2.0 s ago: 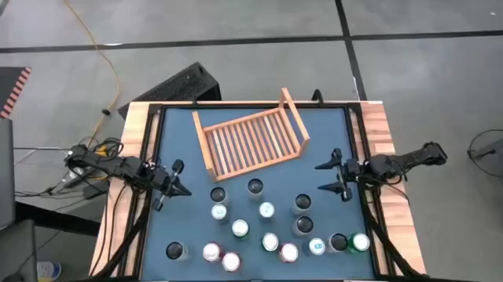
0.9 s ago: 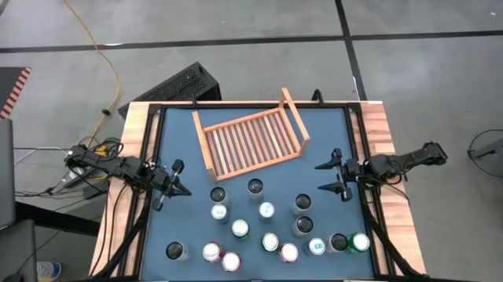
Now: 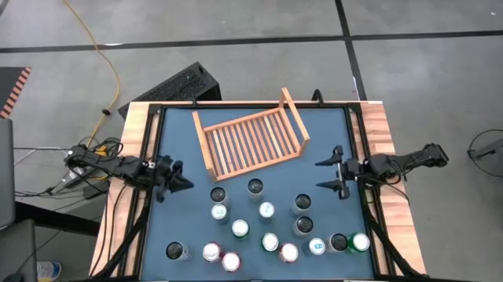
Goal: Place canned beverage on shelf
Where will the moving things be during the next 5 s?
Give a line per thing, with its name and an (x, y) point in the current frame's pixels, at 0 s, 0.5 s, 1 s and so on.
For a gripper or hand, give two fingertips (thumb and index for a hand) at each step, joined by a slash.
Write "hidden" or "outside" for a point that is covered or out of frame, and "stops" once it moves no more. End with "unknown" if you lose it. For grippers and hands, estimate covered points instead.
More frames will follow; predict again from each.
robot's left gripper: (193, 186)/(193, 186) (196, 172)/(196, 172) (196, 170)/(196, 170) (195, 166)/(195, 166) (195, 162)/(195, 162) (177, 145)/(176, 146) (166, 131)/(162, 138) (168, 126)/(166, 135) (175, 132)/(173, 141) stops
robot's right gripper: (316, 180)/(315, 164) (315, 176)/(315, 161) (318, 176)/(314, 165) (318, 173)/(314, 166) (318, 172)/(314, 167) (338, 146)/(332, 138) (327, 155)/(329, 140) (319, 183)/(316, 164) (307, 199)/(301, 181) (306, 207)/(300, 190) (306, 207)/(300, 191)

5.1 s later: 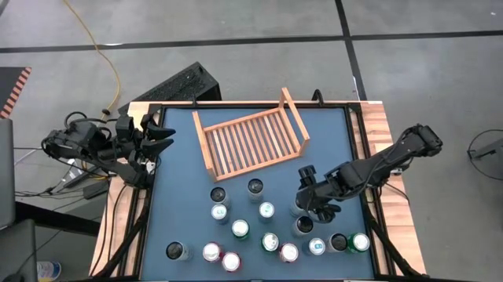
silver can with black lid: (301, 205) (299, 204) (297, 201) (287, 179) (282, 133) (276, 110) (275, 105) (275, 106) stops
human hand: outside outside outside outside outside outside (311, 277)/(308, 264) (311, 272)/(308, 255) (311, 270)/(307, 253) (310, 269)/(306, 251) (310, 267)/(305, 247)
robot's left gripper: (176, 131)/(174, 140) (178, 133)/(177, 142) (181, 134)/(180, 142) (181, 134)/(180, 142) (181, 133)/(180, 141) (180, 129)/(180, 137) (180, 126)/(180, 134) stops
robot's right gripper: (305, 206)/(299, 190) (303, 208)/(297, 196) (297, 199)/(294, 191) (290, 177)/(288, 169) (284, 128)/(285, 120) (276, 105)/(276, 98) (273, 105)/(273, 99) (272, 101)/(272, 94) (274, 106)/(274, 100) (275, 104)/(275, 98) (275, 106)/(275, 95)

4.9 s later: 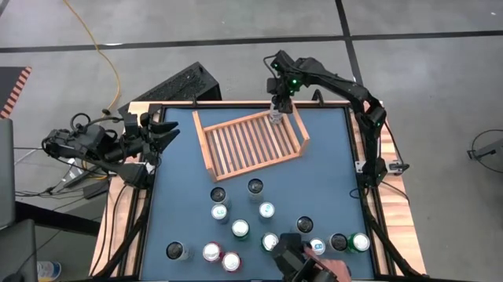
robot's left gripper: (178, 123)/(180, 130) (178, 123)/(180, 130) (178, 123)/(180, 130) (182, 131)/(182, 139) (182, 132)/(183, 141) (185, 133)/(186, 141) stops
robot's right gripper: (275, 105)/(275, 95) (273, 96)/(273, 84) (270, 121)/(268, 107) (267, 167)/(261, 152) (233, 180)/(224, 167) (223, 196)/(212, 187) (219, 202)/(208, 193) (219, 202)/(209, 193) (220, 198)/(211, 190) (221, 198)/(215, 193) (224, 192)/(218, 186)

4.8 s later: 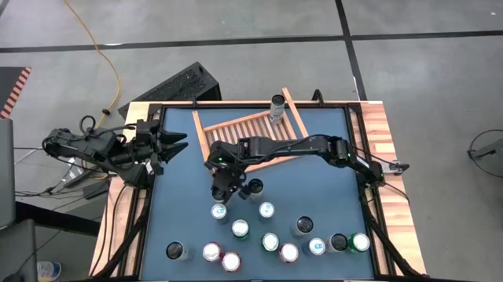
silver can with black lid: (222, 197) (226, 180) (239, 149) (253, 131) (268, 127) (277, 124) (275, 121) (277, 119) stops
robot's left gripper: (188, 135)/(189, 143) (188, 135)/(189, 143) (188, 137)/(189, 145) (188, 135)/(190, 144) (187, 133)/(189, 141) (185, 128)/(188, 136) (184, 126)/(187, 133) (182, 123)/(186, 130) stops
robot's right gripper: (222, 197)/(216, 191) (222, 182)/(217, 176) (232, 143)/(228, 136) (253, 120)/(251, 113) (268, 113)/(266, 106) (275, 115)/(275, 108) (275, 115)/(275, 108) (277, 113)/(277, 106) (278, 111)/(278, 104) (278, 113)/(278, 107) (280, 116)/(280, 107)

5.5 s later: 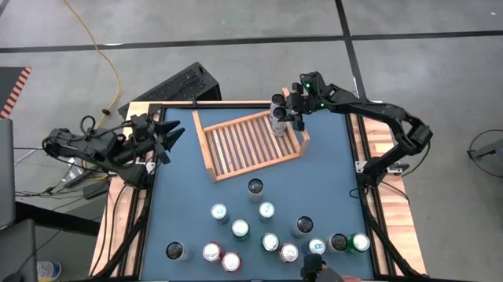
robot's left gripper: (181, 121)/(185, 128) (181, 121)/(185, 128) (182, 123)/(186, 131) (183, 123)/(187, 131) (195, 144)/(196, 154) (190, 185)/(189, 198) (177, 241)/(179, 253) (176, 249)/(180, 262) (182, 245)/(186, 258) (174, 237)/(182, 257) (170, 240)/(180, 259)
robot's right gripper: (281, 117)/(281, 106) (285, 108)/(286, 96) (283, 160)/(280, 148) (307, 206)/(306, 193) (319, 225)/(318, 211) (314, 206)/(313, 192) (308, 189)/(306, 175) (303, 181)/(301, 167) (300, 181)/(299, 167) (299, 180)/(298, 166) (297, 176)/(296, 162)

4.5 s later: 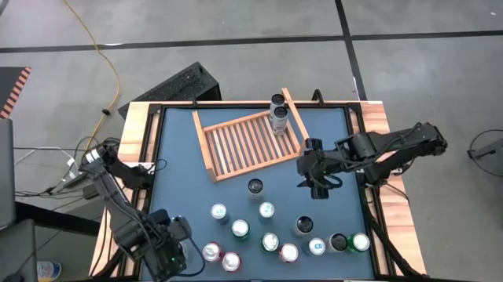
silver can with black lid: (178, 251) (178, 251) (178, 251) (178, 251) hidden hidden hidden (196, 209) (222, 158) (243, 128) (251, 130)
robot's left gripper: (174, 237)/(182, 257) (170, 240)/(180, 259) (174, 241)/(183, 258) (174, 239)/(182, 259) (173, 240)/(181, 260) (175, 247)/(181, 266) (180, 245)/(186, 259) (186, 212)/(190, 228) (222, 139)/(222, 155) (242, 120)/(236, 132) (256, 127)/(248, 138)
robot's right gripper: (299, 180)/(298, 166) (297, 176)/(296, 162) (297, 176)/(297, 162) (297, 176)/(296, 162) (298, 178)/(298, 165) (297, 178)/(297, 165) (297, 178)/(297, 165) (299, 166)/(300, 151) (301, 152)/(303, 138) (293, 143)/(296, 131) (288, 139)/(292, 126)

